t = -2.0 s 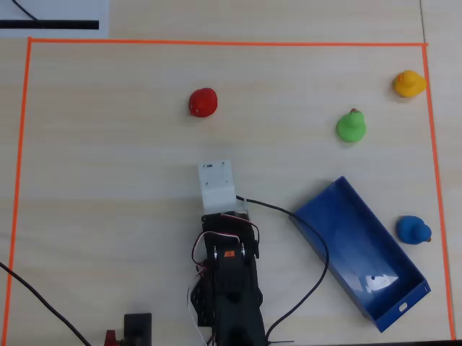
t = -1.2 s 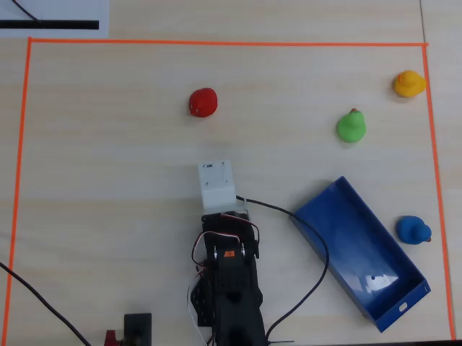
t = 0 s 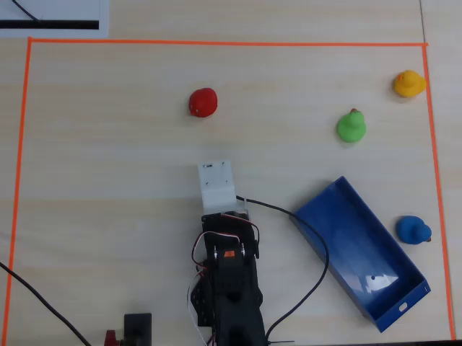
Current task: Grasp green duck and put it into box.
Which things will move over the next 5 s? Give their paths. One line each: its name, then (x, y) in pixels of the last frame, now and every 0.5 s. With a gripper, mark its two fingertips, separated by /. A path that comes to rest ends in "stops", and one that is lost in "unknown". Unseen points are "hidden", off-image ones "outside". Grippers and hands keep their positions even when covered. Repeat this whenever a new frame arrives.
green rubber duck: (352, 126) (352, 126) (352, 126) (352, 126) (352, 126) (352, 126) (352, 126) (352, 126) (353, 126) (357, 125) (364, 125)
gripper: (224, 215)/(223, 215) (224, 215)/(223, 215) (224, 215)/(223, 215) (224, 215)/(223, 215) (225, 202)/(221, 202) (275, 131)/(260, 129) (379, 113)/(353, 101) (376, 124)/(351, 110) (362, 132)/(338, 119) (363, 131)/(345, 122) (369, 126)/(364, 124)

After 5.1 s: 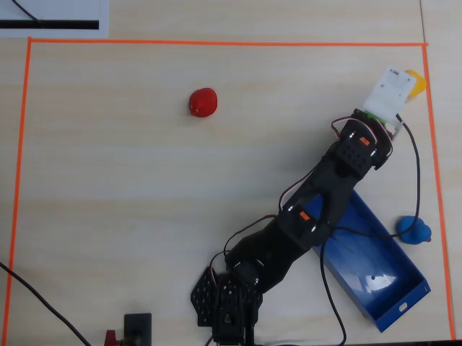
green rubber duck: (365, 125) (378, 184) (369, 240) hidden hidden (340, 234) stops
gripper: (372, 124)/(368, 122) (394, 176)/(390, 172) (378, 248)/(375, 243) (371, 254)/(368, 250) (367, 258)/(364, 253) (366, 271)/(350, 249) (378, 228)/(371, 218) (275, 125)/(275, 125) (230, 186)/(230, 186) (225, 215)/(225, 215) (225, 215)/(224, 215)

